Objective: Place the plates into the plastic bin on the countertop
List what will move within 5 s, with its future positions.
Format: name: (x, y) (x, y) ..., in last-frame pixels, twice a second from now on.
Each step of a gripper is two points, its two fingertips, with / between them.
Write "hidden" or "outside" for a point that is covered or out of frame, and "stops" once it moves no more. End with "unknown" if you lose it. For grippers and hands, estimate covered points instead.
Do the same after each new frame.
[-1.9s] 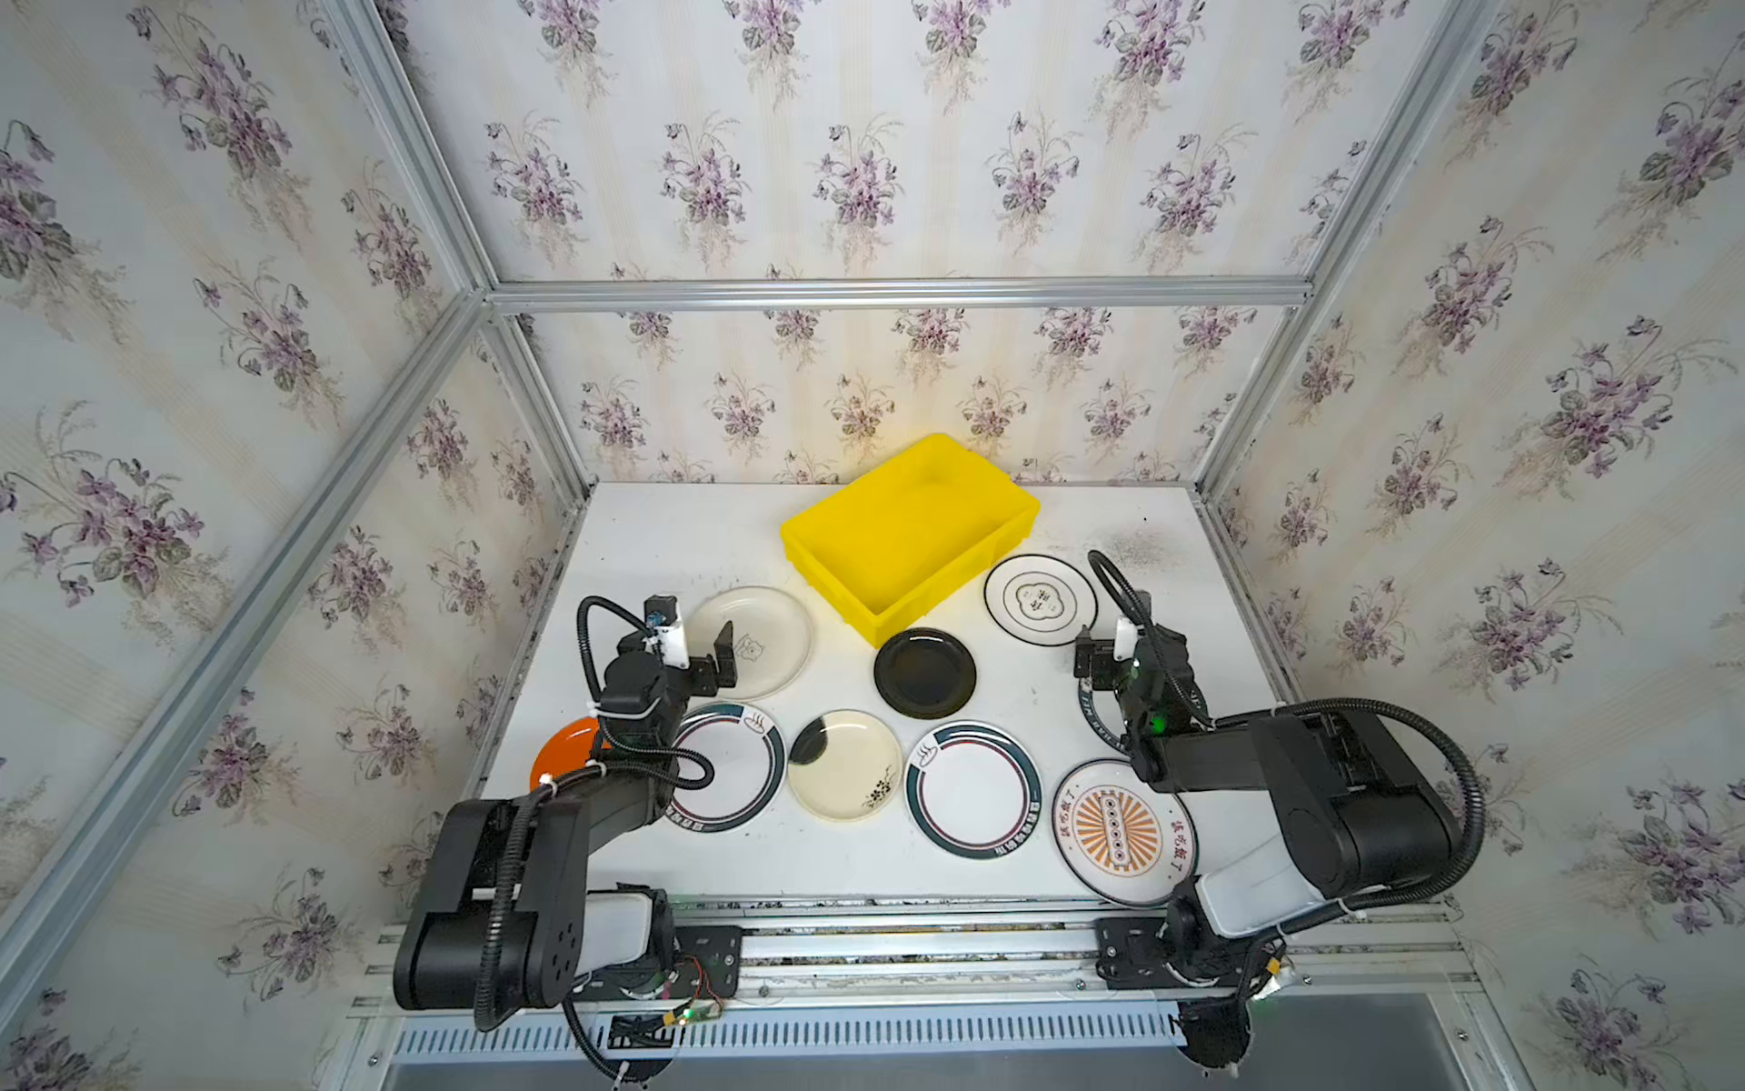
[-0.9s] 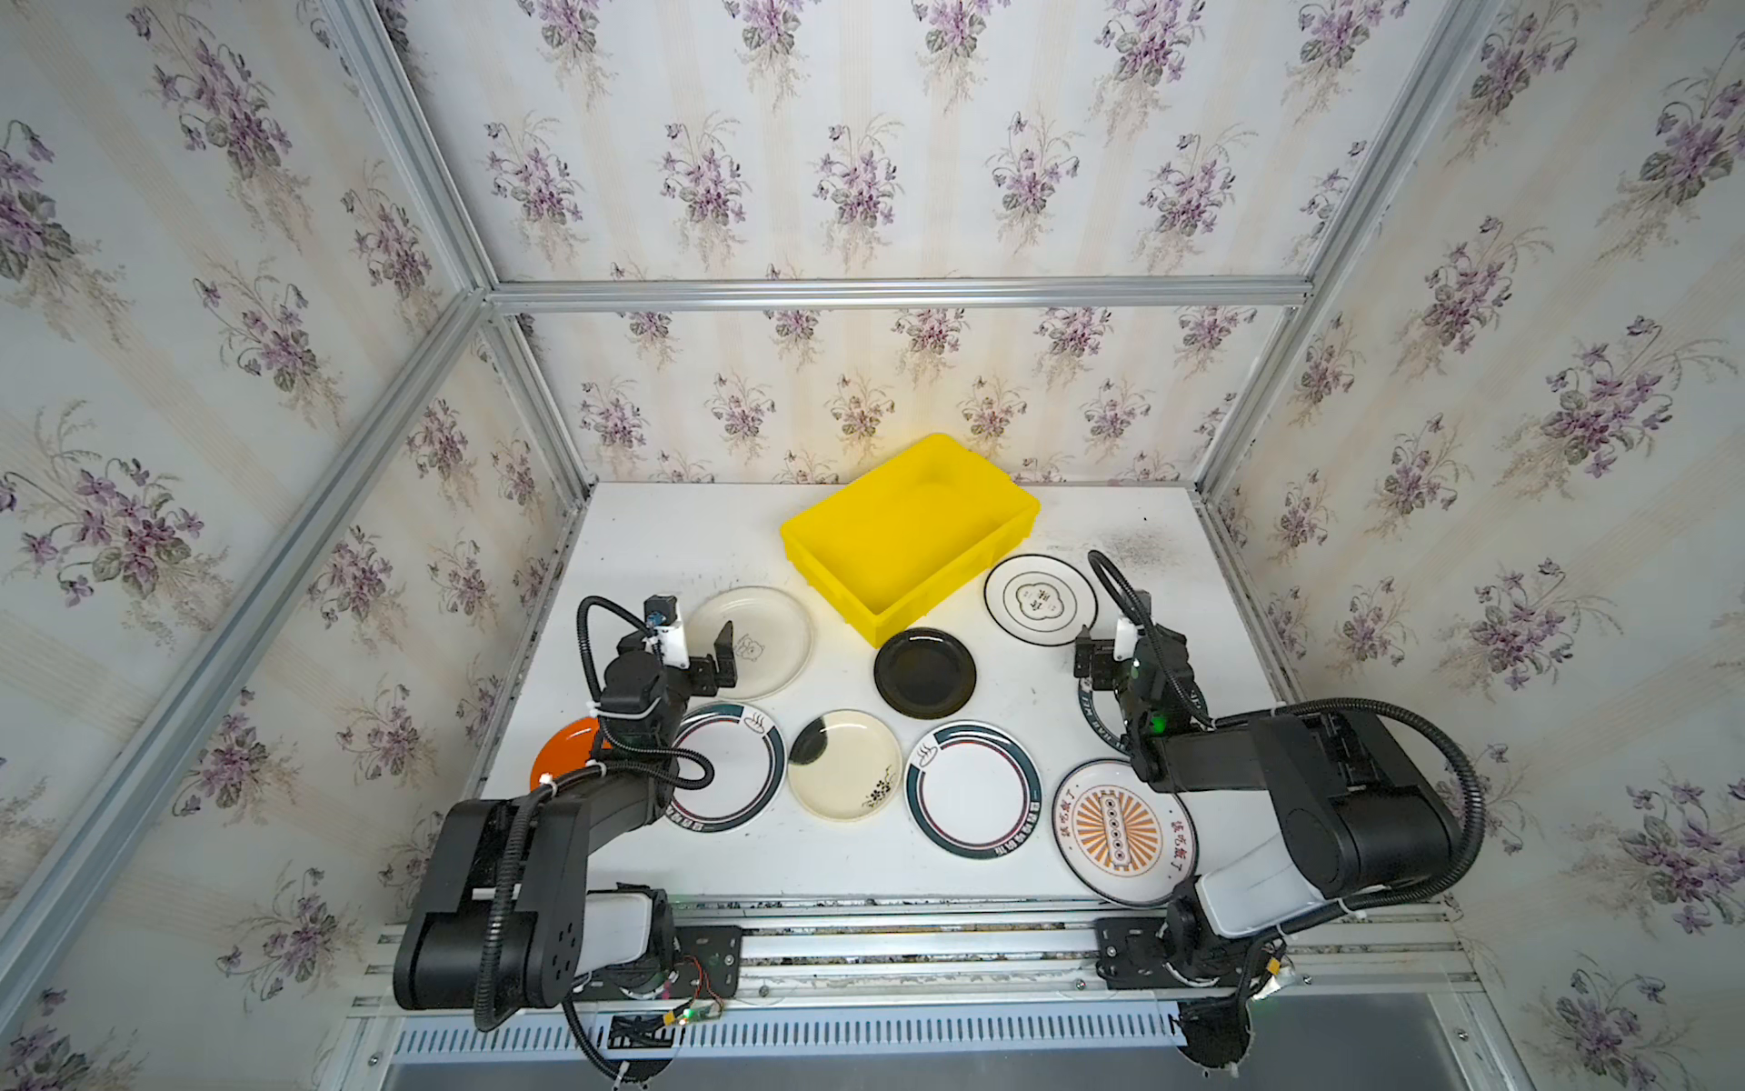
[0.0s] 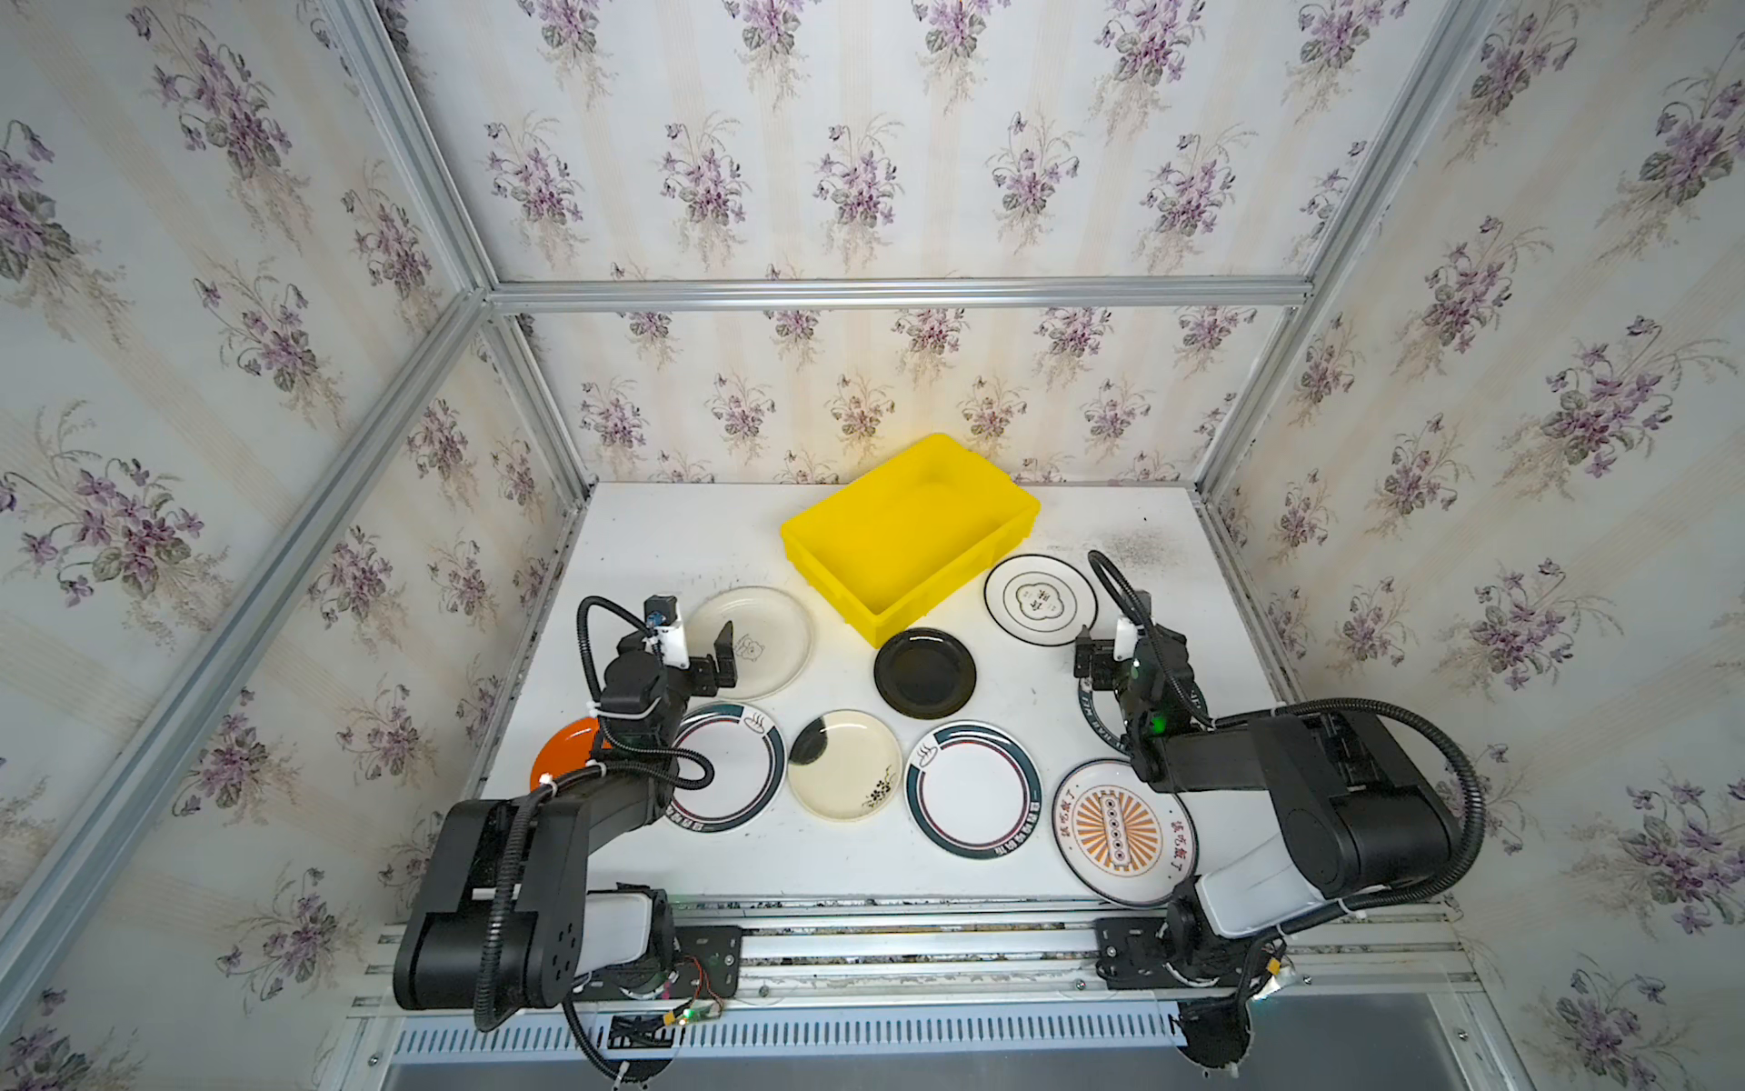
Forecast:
orange sunburst plate: (1123, 832) (1123, 832) (1123, 832) (1123, 832) (1123, 832) (1123, 832) (1124, 827) (1125, 804) (1118, 788) stops
robot's left gripper: (663, 623)/(730, 626) (663, 623)/(730, 626) (663, 622)/(732, 625) (663, 604)/(733, 600) (722, 637)/(795, 642) (742, 653)/(812, 661) stops
robot's right gripper: (1083, 629)/(1151, 627) (1090, 627)/(1159, 628) (1098, 626)/(1166, 630) (1135, 596)/(1208, 613) (1144, 686)/(1216, 720) (1107, 738)/(1172, 773) (1069, 763)/(1134, 792) (1053, 738)/(1114, 770) (1044, 710)/(1102, 740) (1069, 696)/(1130, 730) (1123, 756)/(1191, 805)

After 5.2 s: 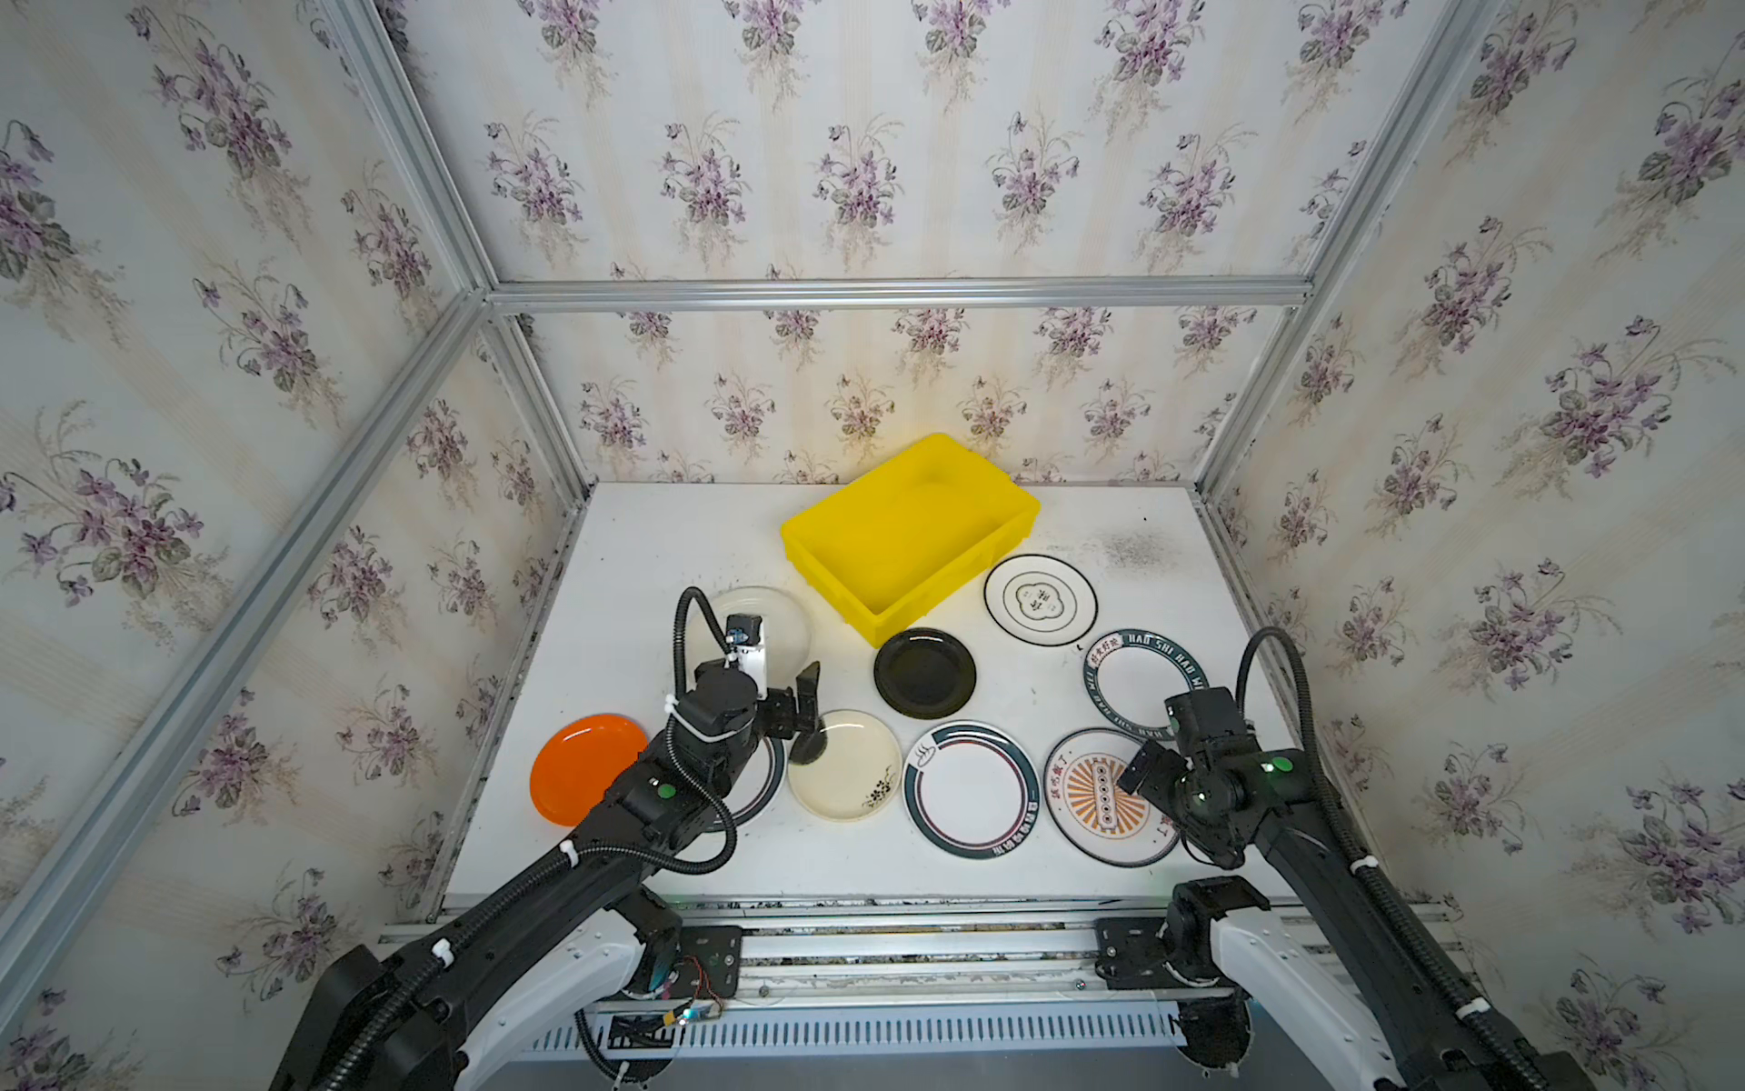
orange sunburst plate: (1112, 794) (1108, 789) (1091, 763) (1077, 748) (1079, 742) (1089, 731) (1071, 697) (1048, 668) (1035, 659) stops
robot's left gripper: (747, 657)/(817, 666) (747, 658)/(817, 667) (750, 659)/(820, 669) (750, 659)/(820, 669) (753, 658)/(823, 668) (772, 657)/(839, 671) (798, 645)/(863, 659) (860, 642)/(920, 661) (932, 651)/(973, 665) (973, 647)/(994, 653) (1000, 632)/(1004, 633)
robot's right gripper: (1133, 782)/(1201, 835) (1119, 802)/(1169, 857) (1123, 800)/(1135, 817) (1120, 795)/(1123, 801) (1128, 790)/(1132, 795) (1139, 763)/(1143, 767) (1129, 725)/(1132, 729) (1105, 690)/(1107, 693) (1096, 692)/(1099, 695) stops

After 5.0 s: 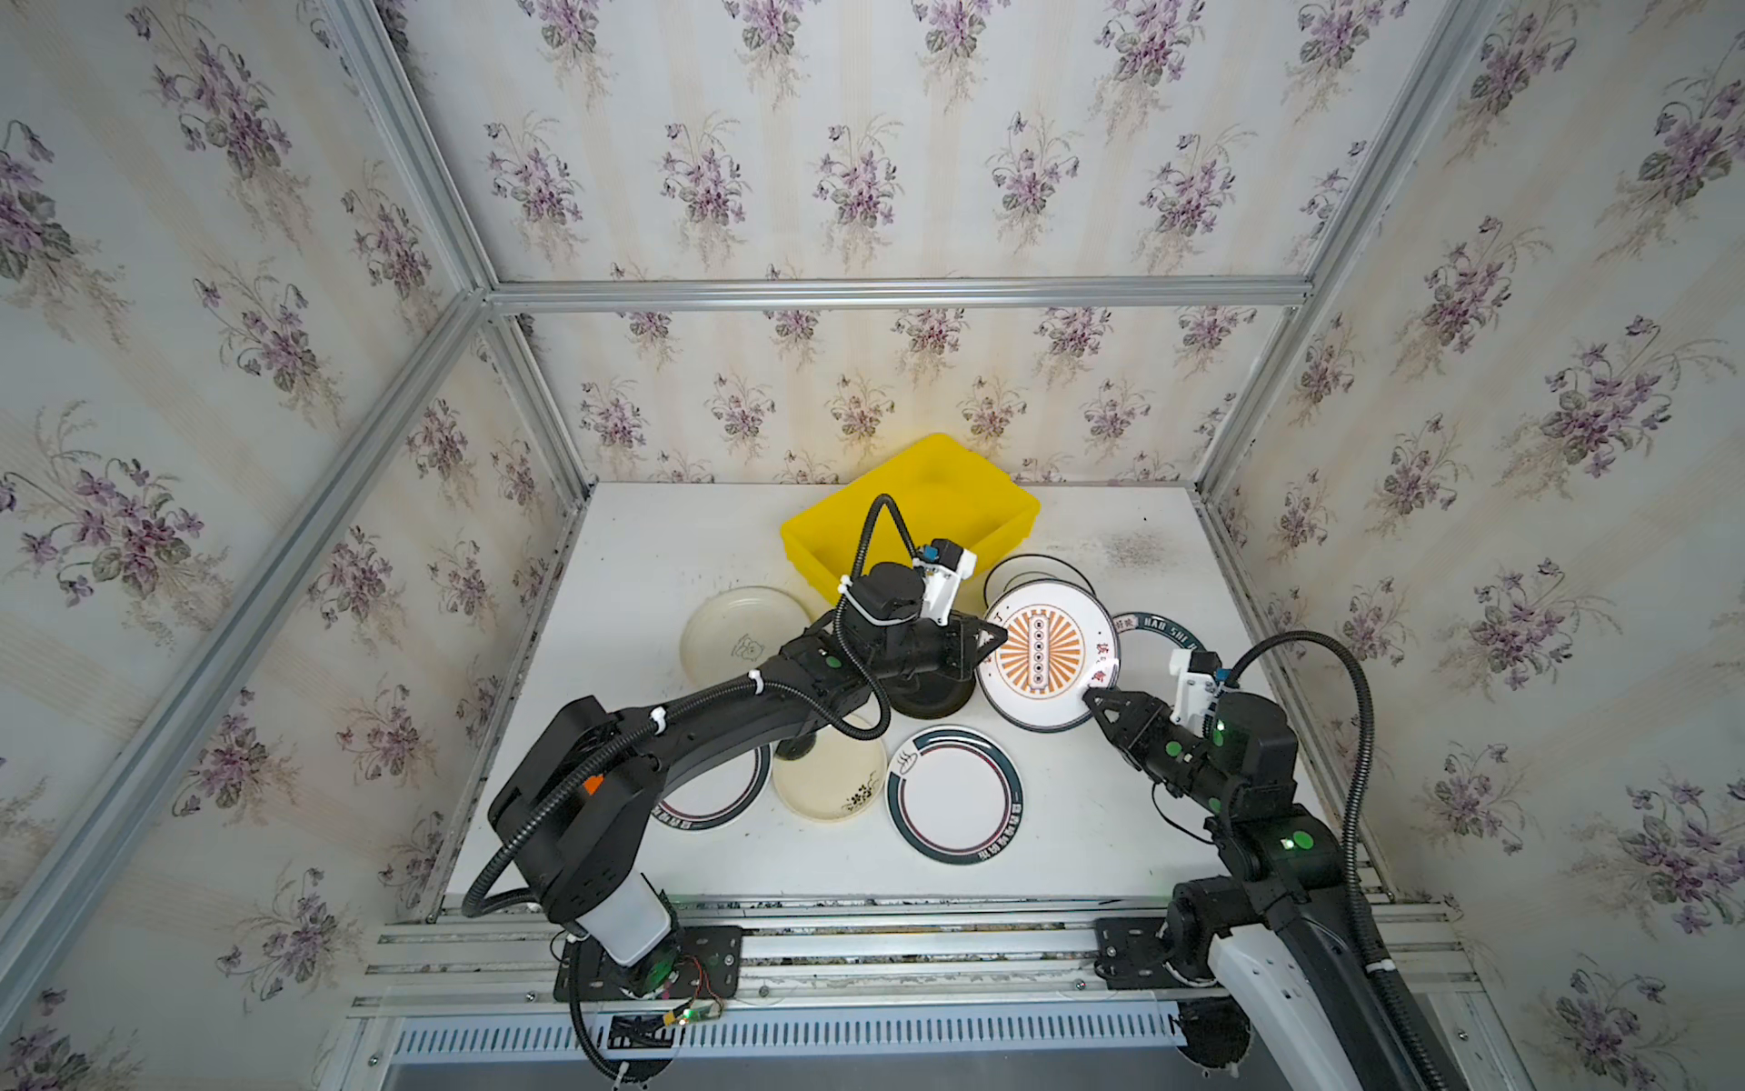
orange sunburst plate: (1044, 655) (1003, 632) (949, 603) (894, 574) (864, 561) (871, 573) stops
robot's left gripper: (1000, 632)/(1004, 633) (952, 587)/(956, 588) (869, 532)/(873, 531) (844, 539)/(848, 539) (838, 546)/(842, 545) (818, 548)/(856, 545) (806, 527)/(870, 525) (780, 581)/(849, 581) (753, 650)/(818, 653) (785, 661)/(843, 679) (786, 655)/(844, 675)
robot's right gripper: (1084, 693)/(1093, 704) (1087, 684)/(1110, 703) (1096, 698)/(1123, 715) (1095, 706)/(1125, 723) (1095, 711)/(1125, 729) (1099, 721)/(1131, 741) (1107, 737)/(1144, 763) (1098, 730)/(1132, 761) (1107, 711)/(1140, 748) (1114, 707)/(1140, 748) (1146, 705)/(1165, 745)

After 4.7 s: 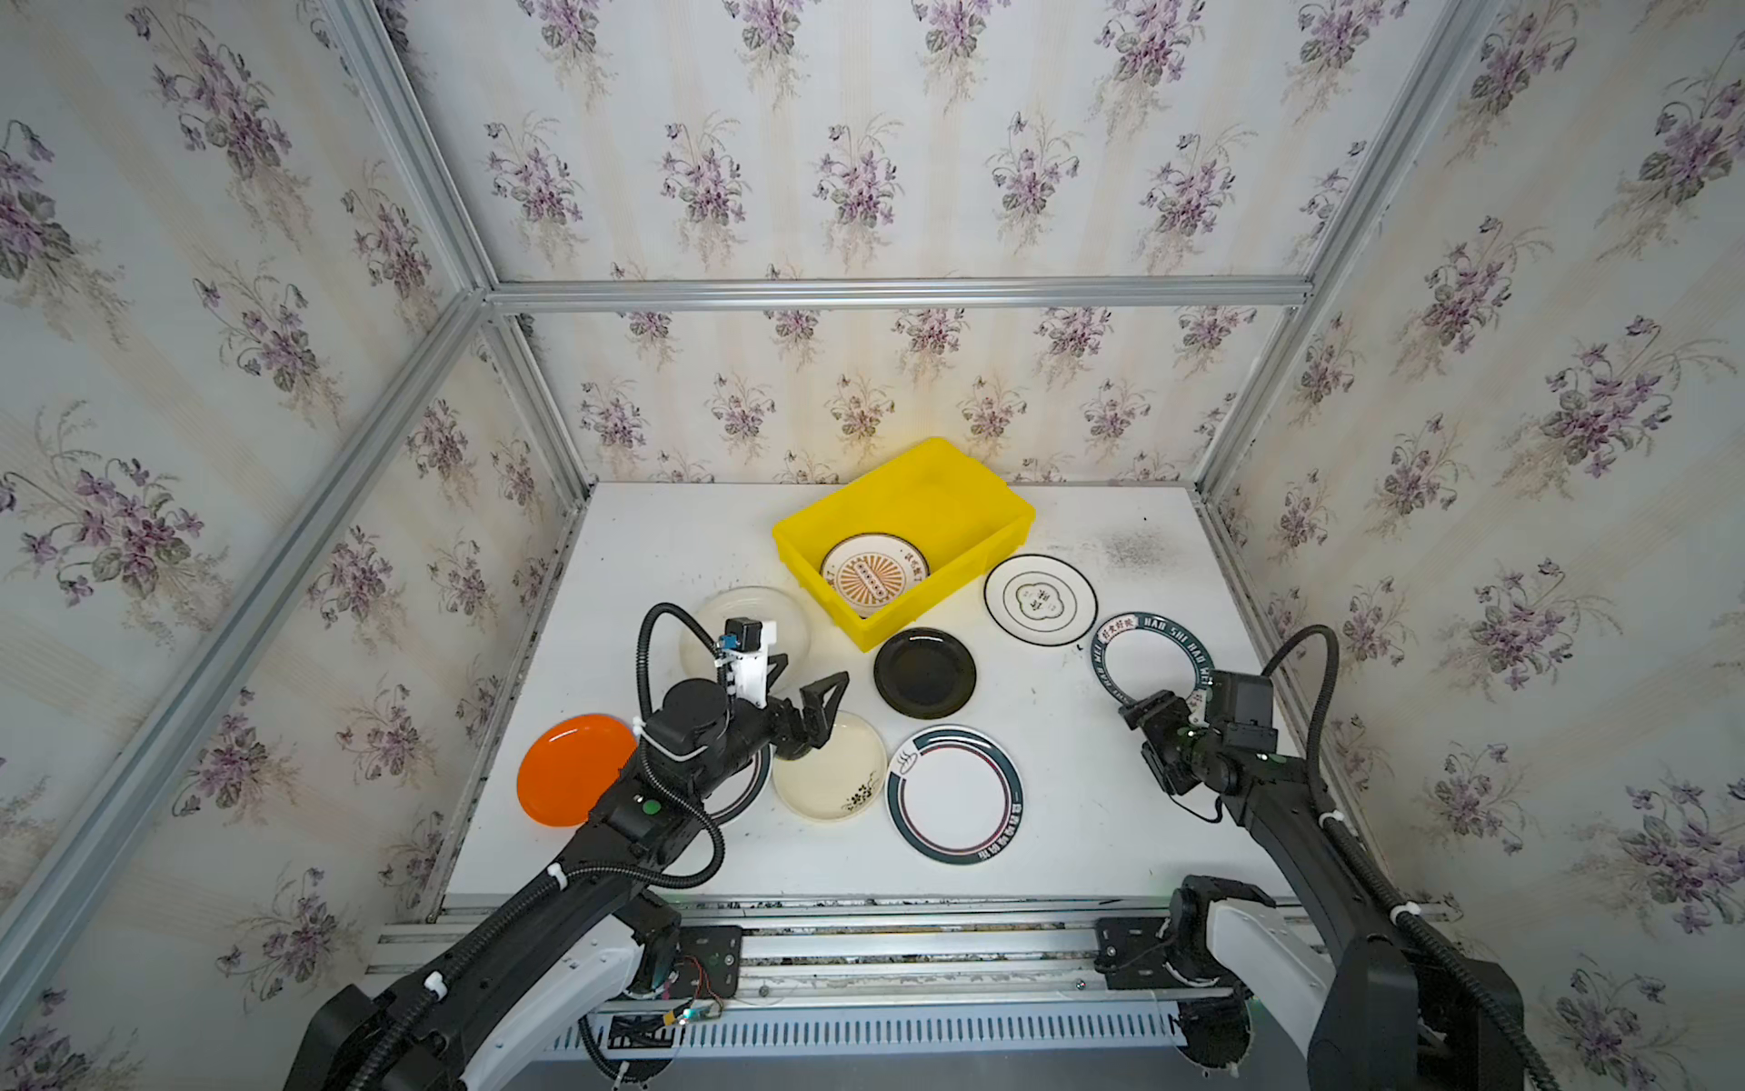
plate with lettered green rim: (1153, 666) (1153, 666) (1153, 666) (1152, 660) (1150, 653) (1146, 644) (1147, 645) (1159, 655) (1161, 646) (1140, 625) (1051, 617)
robot's right gripper: (1122, 708)/(1144, 750) (1152, 707)/(1169, 748) (1153, 701)/(1167, 740) (1157, 689)/(1170, 727) (1155, 675)/(1166, 711) (1158, 693)/(1161, 704) (1163, 688)/(1164, 694) (1181, 693)/(1183, 698) (1191, 685)/(1194, 690) (1181, 667)/(1184, 671) (1105, 644)/(1109, 647)

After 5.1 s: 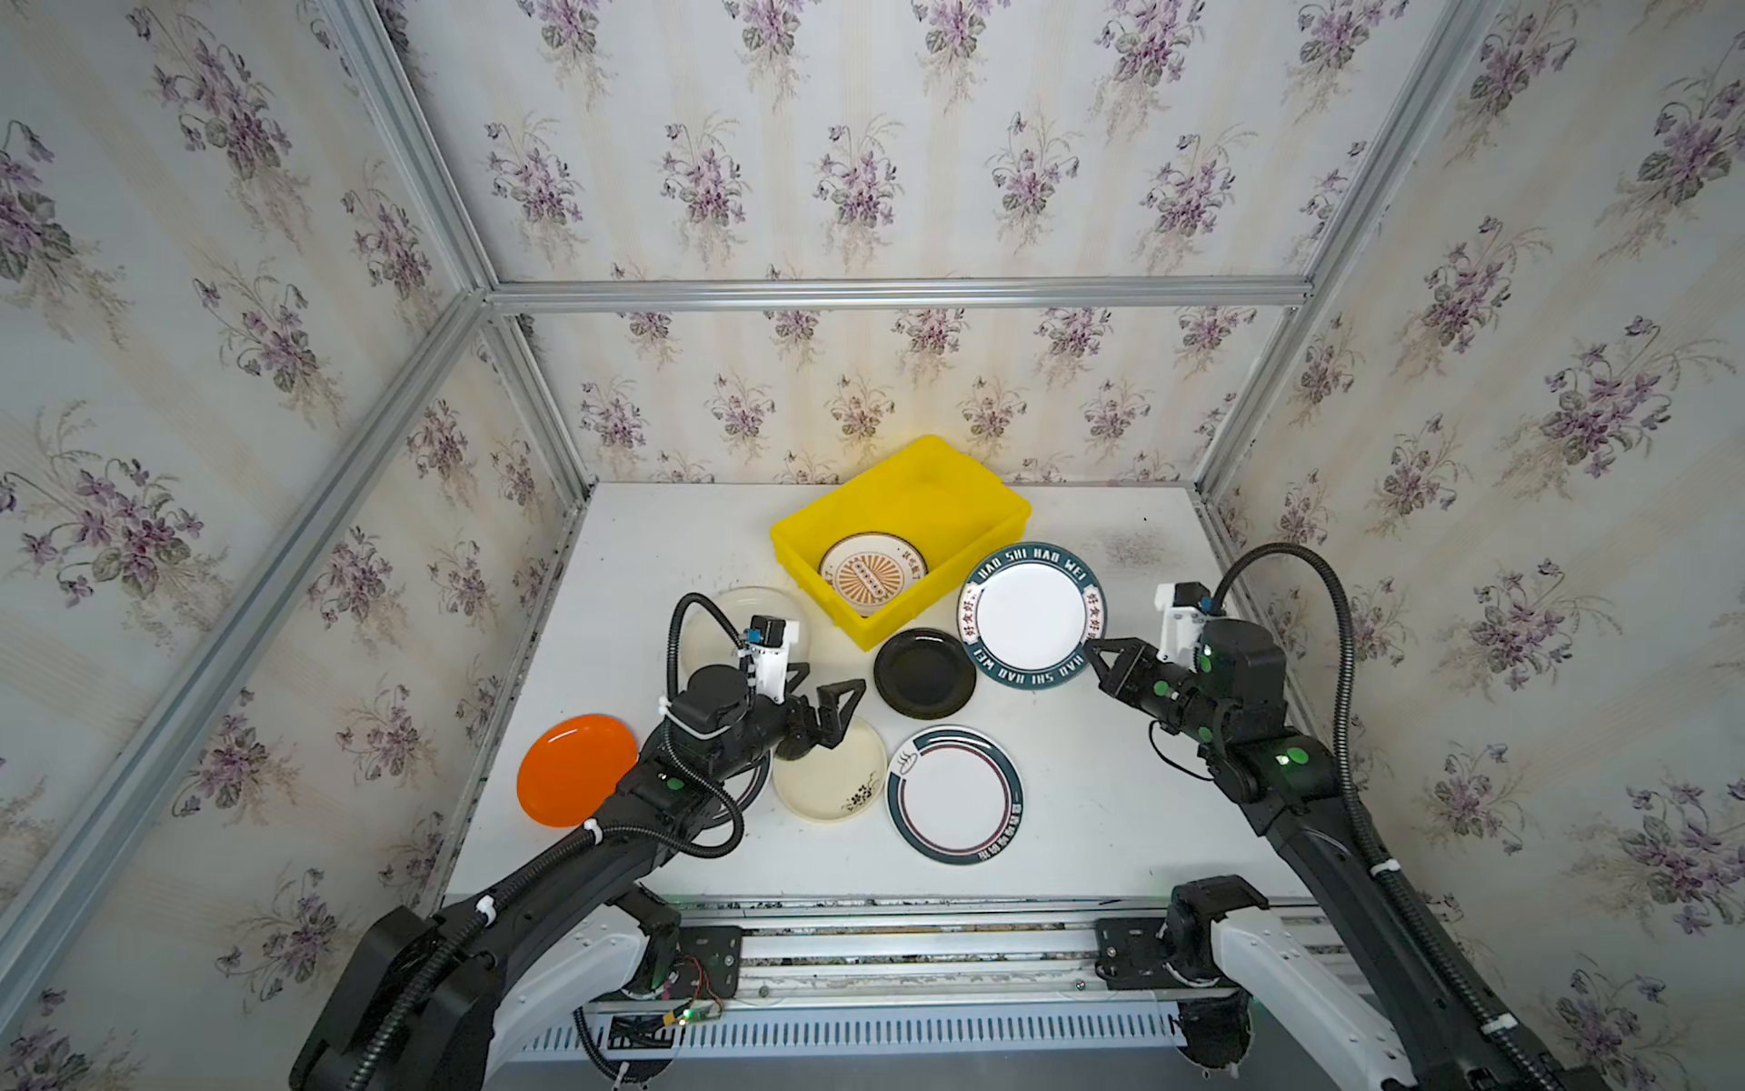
plate with lettered green rim: (1031, 616) (973, 618) (919, 639) (898, 648) (900, 645) (899, 649) (893, 648) (885, 627) (880, 558) (875, 488) (875, 526)
robot's left gripper: (811, 668)/(864, 686) (822, 668)/(872, 687) (828, 671)/(876, 691) (843, 676)/(870, 688) (866, 676)/(870, 678) (863, 683)/(866, 684) (857, 681)/(861, 682) (846, 673)/(850, 674) (834, 607)/(838, 607) (846, 524)/(850, 523) (847, 553)/(851, 552)
robot's right gripper: (1087, 643)/(1090, 645) (1029, 641)/(1032, 642) (976, 657)/(979, 658) (952, 663)/(954, 663) (955, 661)/(961, 661) (949, 657)/(972, 656) (960, 660)/(990, 664) (988, 671)/(1024, 676) (1013, 678)/(1053, 683) (1030, 686)/(1078, 687) (1069, 678)/(1123, 682)

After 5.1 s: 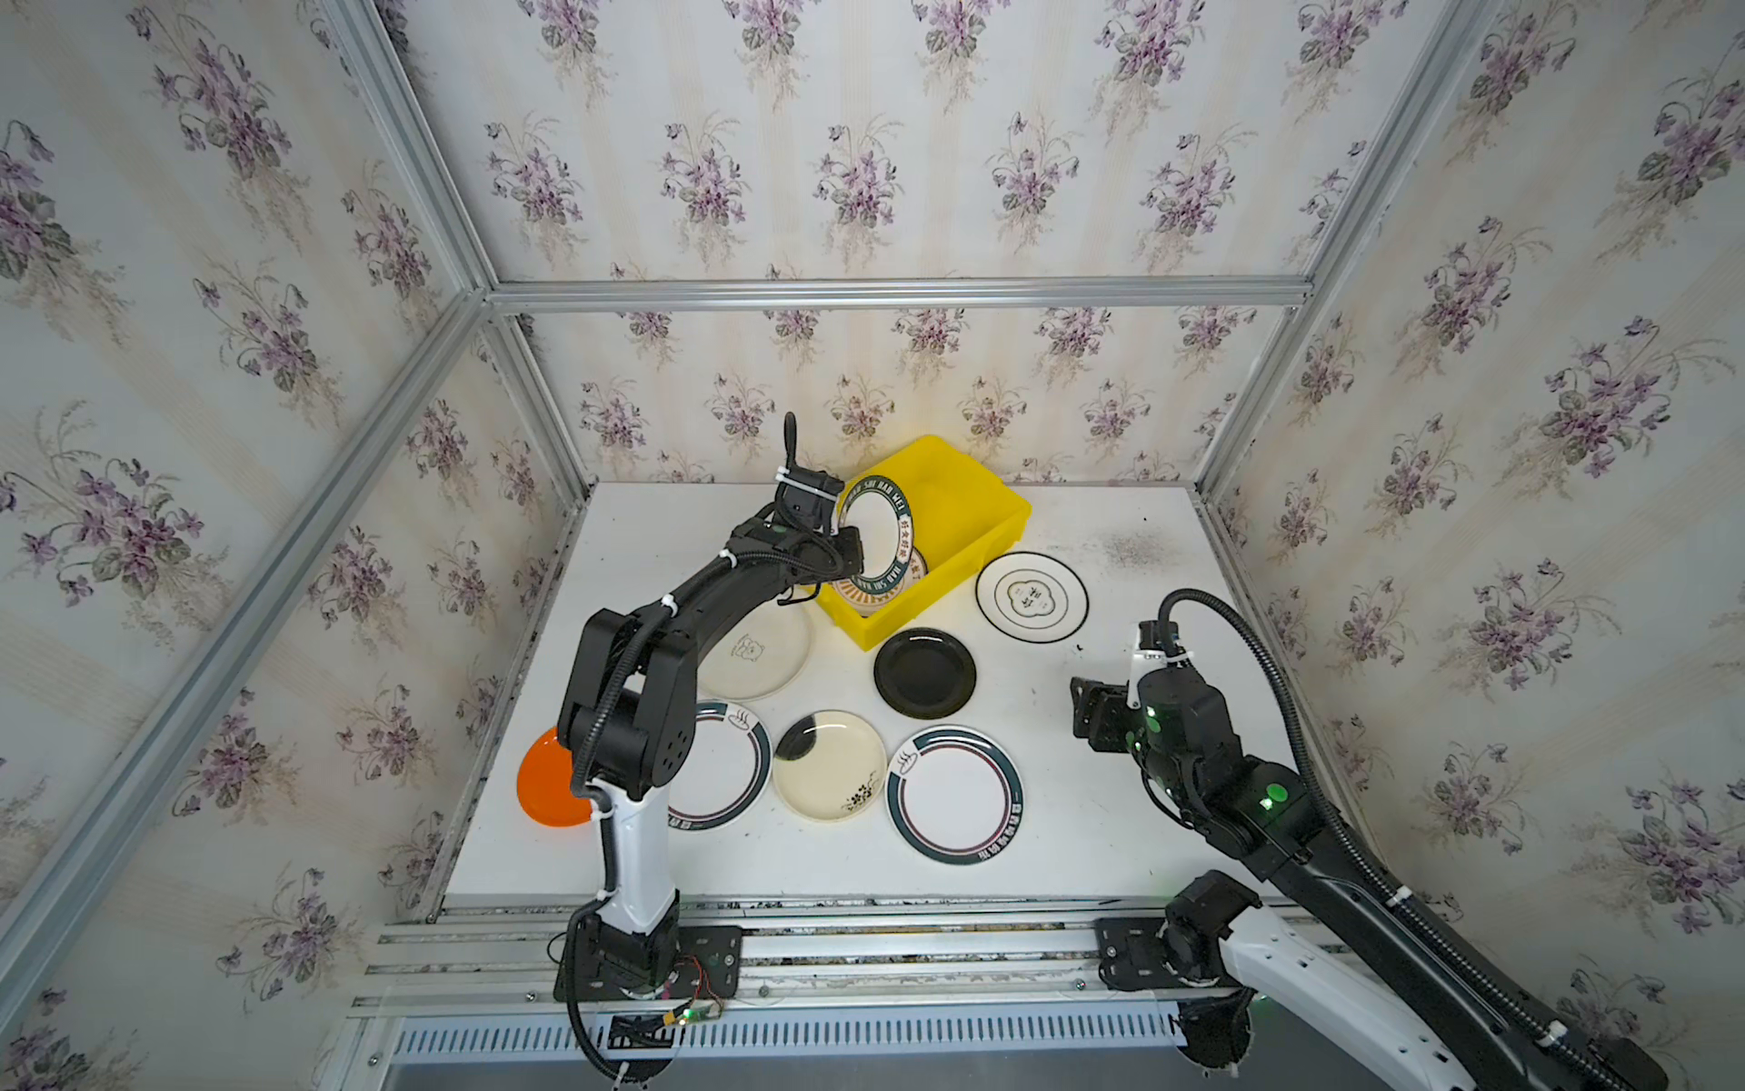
robot's left gripper: (848, 557)/(852, 557) (845, 571)/(856, 569) (824, 565)/(882, 557) (813, 557)/(873, 549) (799, 589)/(860, 581) (791, 696)/(847, 697) (808, 697)/(854, 712) (820, 687)/(866, 703) stops
robot's right gripper: (1072, 681)/(1127, 685) (1075, 684)/(1130, 690) (1081, 687)/(1137, 696) (1077, 687)/(1137, 698) (1070, 677)/(1128, 696) (1070, 676)/(1118, 700) (1056, 651)/(1096, 678) (1059, 627)/(1089, 653) (1059, 619)/(1077, 636) (1071, 617)/(1080, 628) (1073, 613)/(1077, 618)

